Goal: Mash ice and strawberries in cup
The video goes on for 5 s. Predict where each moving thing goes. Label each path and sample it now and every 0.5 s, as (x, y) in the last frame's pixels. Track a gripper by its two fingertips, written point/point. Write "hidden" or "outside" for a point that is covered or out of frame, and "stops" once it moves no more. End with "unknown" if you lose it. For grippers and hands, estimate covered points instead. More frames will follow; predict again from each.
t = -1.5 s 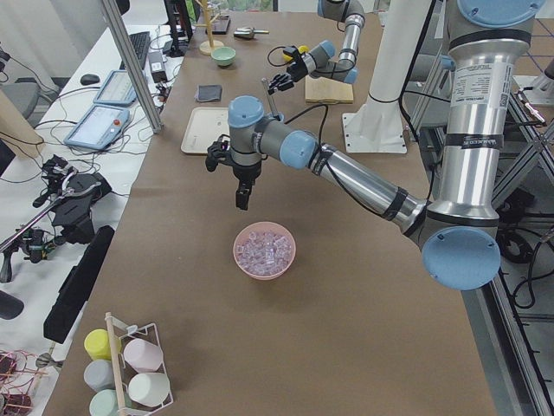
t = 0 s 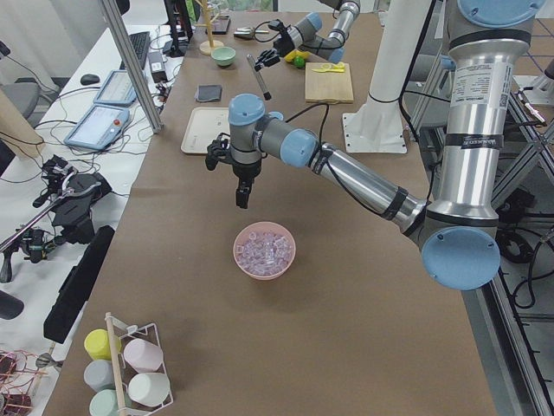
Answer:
metal muddler with black tip: (259, 77) (261, 68) (262, 58) (263, 56) (264, 59) (264, 63) stops
robot's left gripper: (244, 207)/(251, 184) (244, 203)/(250, 180) (243, 201)/(249, 178) (241, 201)/(247, 178) (241, 198)/(247, 176) (241, 197)/(247, 175) (241, 196)/(247, 174) (241, 199)/(246, 177) (221, 224)/(231, 199) (232, 258)/(240, 229) (234, 280)/(241, 250)
robot's right gripper: (254, 70)/(251, 69) (243, 55)/(242, 54) (252, 54)/(252, 51) (255, 62)/(255, 59) (256, 65)/(256, 62) (257, 66)/(257, 63) (257, 67)/(258, 61) (251, 54)/(252, 46) (252, 29)/(252, 22) (265, 14)/(265, 7) (271, 10)/(270, 4)

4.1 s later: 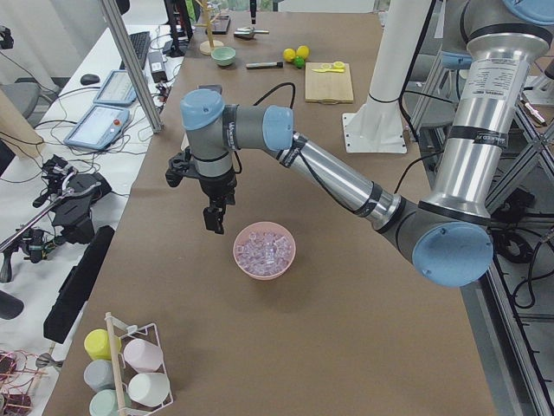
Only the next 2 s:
robot's left gripper: (221, 233)/(231, 207) (233, 262)/(241, 233) (236, 284)/(243, 254) (240, 288)/(246, 258) (239, 289)/(245, 258)
robot's right gripper: (255, 25)/(255, 18) (267, 12)/(267, 6) (271, 10)/(271, 4) stops

